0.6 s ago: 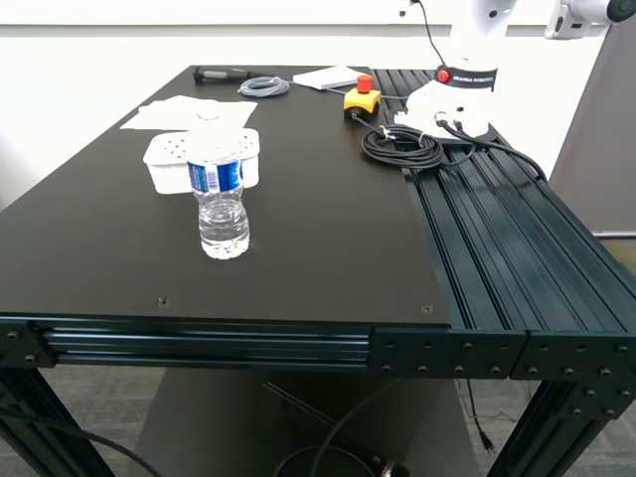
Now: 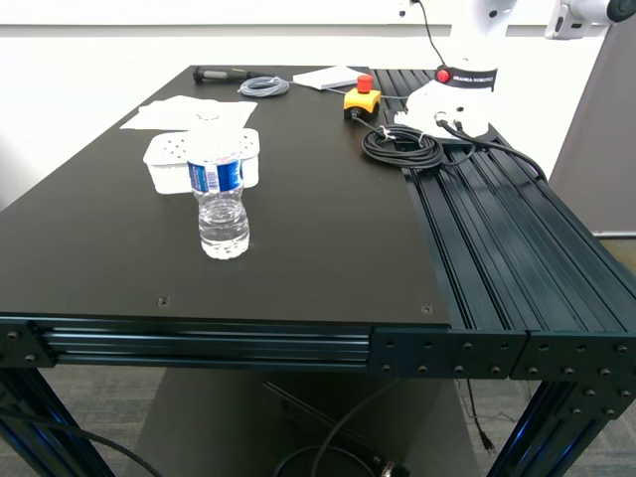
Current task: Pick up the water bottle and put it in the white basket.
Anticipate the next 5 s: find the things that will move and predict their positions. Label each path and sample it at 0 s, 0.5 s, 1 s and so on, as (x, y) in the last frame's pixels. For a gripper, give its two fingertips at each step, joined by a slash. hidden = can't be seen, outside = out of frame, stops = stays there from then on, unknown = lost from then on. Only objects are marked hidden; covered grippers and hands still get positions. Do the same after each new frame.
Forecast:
clear water bottle with blue label: (218, 185) (218, 185) (218, 185) (218, 185) (224, 181) (236, 175) (241, 177) (243, 175) (234, 146) (196, 65) (212, 85)
black robot gripper: outside outside (160, 57)/(157, 50) (189, 100)/(185, 92) (210, 125)/(205, 115) (226, 139)/(218, 126) (235, 125)/(225, 113) (254, 111)/(242, 100) (251, 90)/(242, 81) (210, 14)/(206, 9) (218, 33)/(213, 28)

